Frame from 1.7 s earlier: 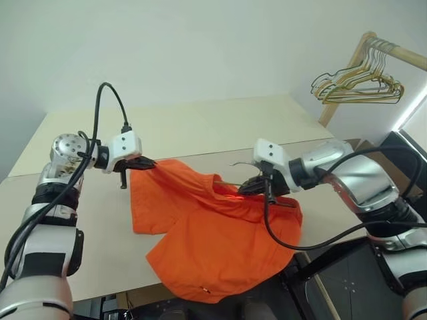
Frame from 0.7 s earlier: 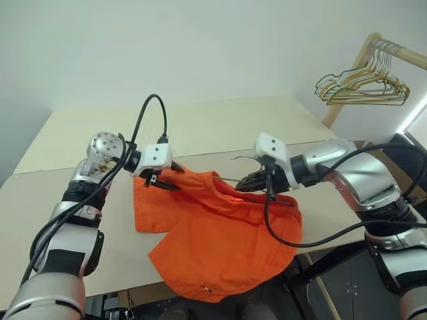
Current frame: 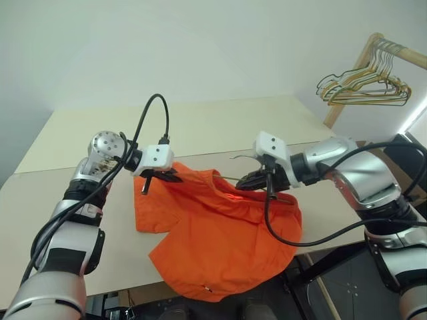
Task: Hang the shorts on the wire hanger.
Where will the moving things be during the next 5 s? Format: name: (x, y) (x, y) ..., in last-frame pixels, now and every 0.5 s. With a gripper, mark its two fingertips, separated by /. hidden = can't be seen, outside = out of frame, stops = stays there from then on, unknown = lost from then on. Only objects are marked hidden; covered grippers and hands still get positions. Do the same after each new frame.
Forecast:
orange shorts: (218, 227) (218, 228) (219, 228) (219, 228) (219, 226) (218, 225) (217, 226) (223, 223) (227, 221) (228, 218) (230, 216)
wire hanger: (242, 185) (242, 186) (244, 187) (246, 188) (248, 186) (247, 186) (242, 197) (247, 185) (249, 175) (246, 169) (246, 165)
left gripper: (179, 173)/(183, 181) (176, 174)/(179, 182) (175, 174)/(177, 180) (171, 174)/(173, 177) (169, 174)/(171, 177) (168, 171)/(169, 175) (169, 158)/(169, 165) (171, 164)/(172, 172) (180, 160)/(177, 177) (195, 152)/(192, 177) (204, 162)/(207, 177)
right gripper: (236, 185)/(235, 188) (237, 186)/(235, 189) (238, 186)/(237, 189) (242, 187)/(241, 190) (243, 184)/(242, 188) (243, 185)/(241, 189) (243, 196)/(242, 200) (244, 186)/(243, 189) (244, 176)/(243, 180) (243, 169)/(241, 173) (242, 165)/(241, 169)

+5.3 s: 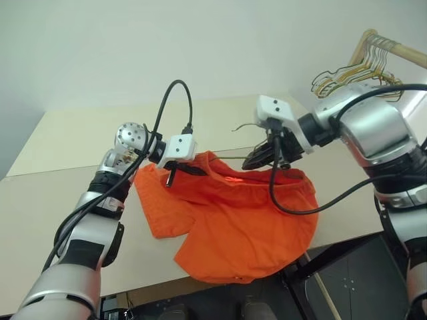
orange shorts: (230, 215) (225, 218) (222, 218) (222, 217) (222, 217) (224, 217) (248, 217) (304, 199) (361, 187) (385, 187) (394, 195)
wire hanger: (246, 164) (242, 168) (237, 166) (237, 165) (238, 167) (248, 166) (291, 165) (366, 157) hidden hidden hidden
left gripper: (205, 169)/(207, 175) (200, 172)/(202, 177) (196, 173)/(199, 178) (196, 173)/(199, 178) (196, 173)/(199, 179) (201, 153)/(200, 176) (204, 107)/(217, 135) (220, 100)/(241, 124) (229, 110)/(251, 134) (233, 113)/(256, 139) (235, 116)/(257, 143)
right gripper: (243, 165)/(242, 169) (273, 159)/(270, 182) (299, 168)/(293, 191) (279, 183)/(277, 191) (276, 191)/(274, 194) (284, 195)/(282, 199) (312, 206)/(310, 209) (359, 206)/(357, 209) (399, 195)/(398, 198) outside outside

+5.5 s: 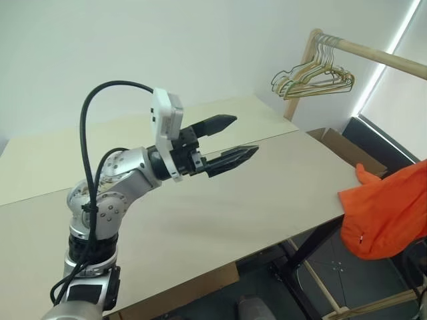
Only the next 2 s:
orange shorts: (404, 203) (412, 209) (413, 215) (418, 228) (426, 247)
left gripper: (237, 118)/(259, 147) (234, 117)/(256, 145) (221, 119)/(243, 146) (194, 134)/(216, 160) (172, 152)/(195, 179)

